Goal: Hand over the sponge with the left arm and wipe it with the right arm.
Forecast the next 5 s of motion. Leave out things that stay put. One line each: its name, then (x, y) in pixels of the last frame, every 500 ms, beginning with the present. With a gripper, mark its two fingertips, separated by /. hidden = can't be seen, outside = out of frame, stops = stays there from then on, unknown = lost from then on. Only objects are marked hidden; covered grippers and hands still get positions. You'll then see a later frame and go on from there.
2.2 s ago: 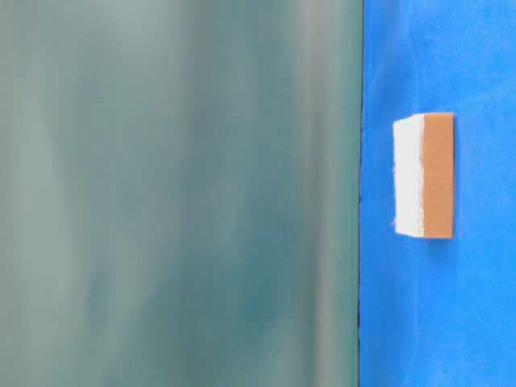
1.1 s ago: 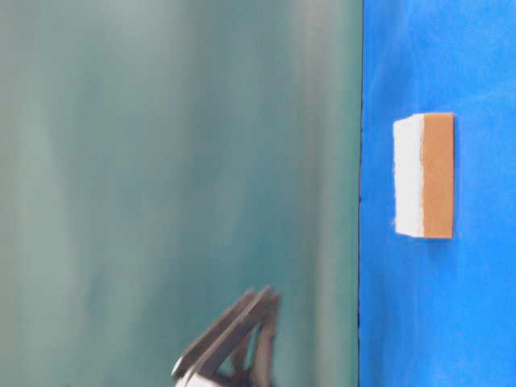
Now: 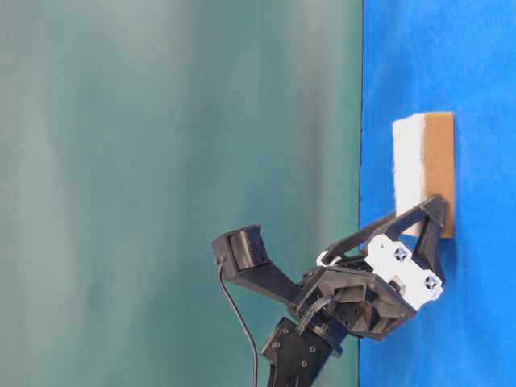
orange and white sponge: (424, 175) (403, 172) (383, 169) (372, 168) (375, 171) (373, 170) (380, 173) (391, 178) (397, 177) (394, 173) (422, 166)
left gripper: (443, 200)/(413, 206) (419, 203)/(398, 208) (396, 207)/(382, 210) (383, 210)/(375, 213) (386, 212)/(377, 214) (384, 211)/(376, 213) (385, 213)/(377, 214) (388, 215)/(380, 217) (365, 220)/(350, 222) (300, 296)/(287, 293) (255, 361)/(246, 357)
right gripper: outside outside outside outside (211, 32)/(211, 28) (276, 107)/(283, 98) (358, 158)/(357, 148) (397, 171)/(388, 160) (398, 166)/(391, 158) (391, 158)/(386, 152) (419, 151)/(413, 147)

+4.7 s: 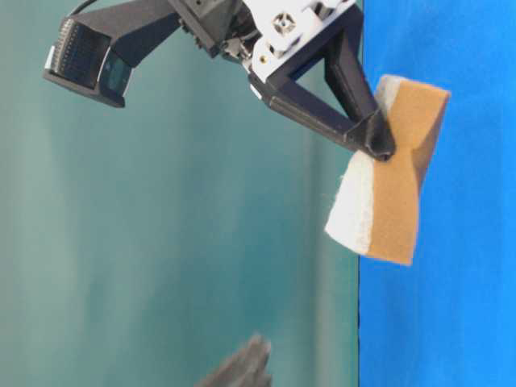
orange and white sponge: (389, 170) (442, 164) (501, 171) (464, 170) (458, 176) (506, 179) (488, 163) (446, 156) (468, 172) (513, 201) (486, 167)
left gripper: (266, 343)/(256, 338) (249, 373)/(239, 369) (249, 374)/(240, 369) (251, 374)/(242, 369) (253, 373)/(243, 368) (253, 373)/(244, 368) (253, 373)/(244, 368) (265, 370)/(256, 365) stops
right gripper: (387, 155)/(382, 150) (438, 149)/(432, 145) (509, 156)/(506, 151) (464, 160)/(460, 155) (461, 165)/(455, 161) (514, 154)/(513, 149) (487, 149)/(482, 144) (444, 147)/(439, 143) (462, 153)/(456, 148) outside (476, 151)/(471, 146)

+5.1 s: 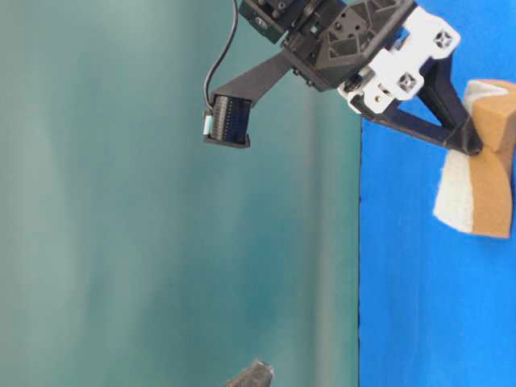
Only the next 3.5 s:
right gripper: (476, 151)/(471, 146) (483, 157)/(467, 147) (461, 154)/(432, 145) (389, 133)/(366, 126) (318, 102)/(311, 90) (262, 77)/(268, 62) outside outside

